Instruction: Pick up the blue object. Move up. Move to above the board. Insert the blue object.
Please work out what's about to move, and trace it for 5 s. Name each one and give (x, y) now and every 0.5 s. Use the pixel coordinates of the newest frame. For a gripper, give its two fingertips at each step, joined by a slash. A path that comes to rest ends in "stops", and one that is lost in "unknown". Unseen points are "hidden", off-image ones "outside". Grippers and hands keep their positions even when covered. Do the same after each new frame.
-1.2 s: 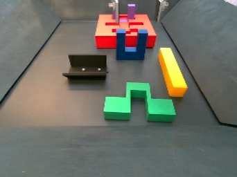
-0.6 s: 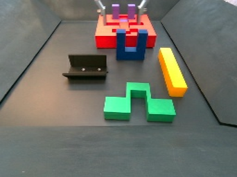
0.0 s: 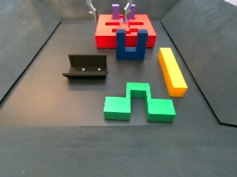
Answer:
blue U-shaped block: (131, 45) (131, 45) (131, 45) (131, 45) (131, 44) (131, 43) (130, 42) (129, 40) (128, 27) (131, 0) hidden
gripper: (96, 23)/(123, 22) (99, 26)/(124, 25) (104, 32)/(128, 30) (107, 37)/(131, 36) (107, 37)/(132, 36) (114, 35)/(125, 35) (113, 35)/(124, 35) (111, 32)/(122, 32) (111, 18)/(122, 18) outside outside

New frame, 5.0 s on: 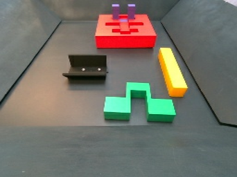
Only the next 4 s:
blue U-shaped block: hidden hidden hidden hidden (122, 12) (123, 14) (124, 15) (126, 16) (126, 20)
gripper: outside outside outside outside (106, 3)/(116, 3) (107, 5)/(117, 5) (108, 6)/(118, 6) (109, 8)/(120, 8) (110, 16)/(120, 15)

